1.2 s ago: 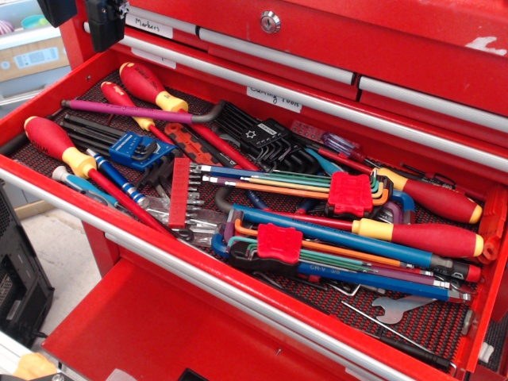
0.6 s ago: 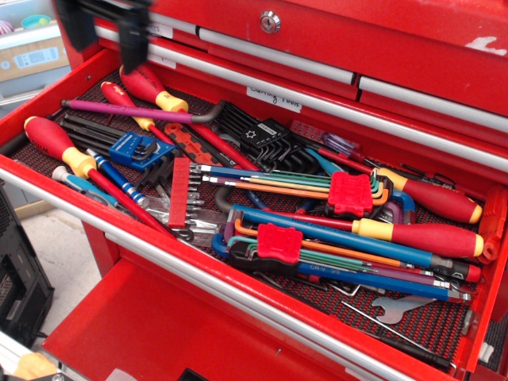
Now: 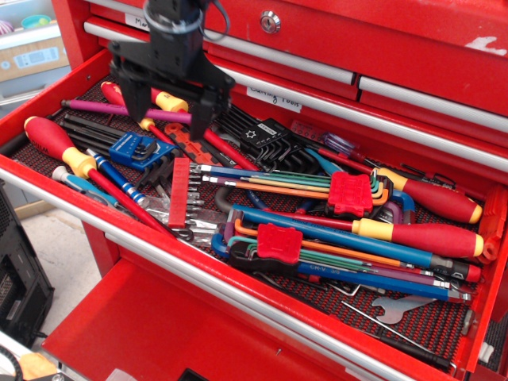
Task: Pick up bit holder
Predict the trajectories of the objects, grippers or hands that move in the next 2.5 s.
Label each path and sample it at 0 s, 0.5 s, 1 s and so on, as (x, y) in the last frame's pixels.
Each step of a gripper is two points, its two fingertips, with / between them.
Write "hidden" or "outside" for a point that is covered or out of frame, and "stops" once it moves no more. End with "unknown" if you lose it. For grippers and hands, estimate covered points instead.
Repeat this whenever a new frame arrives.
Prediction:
red bit holder: (183, 193) (183, 193) (183, 193) (183, 193) (179, 194) (178, 150)
black robot gripper: (138, 121)/(195, 139) (159, 176)/(214, 187) (159, 193)/(211, 202) (159, 203)/(207, 211) (160, 199)/(200, 210) (159, 154)/(200, 167)

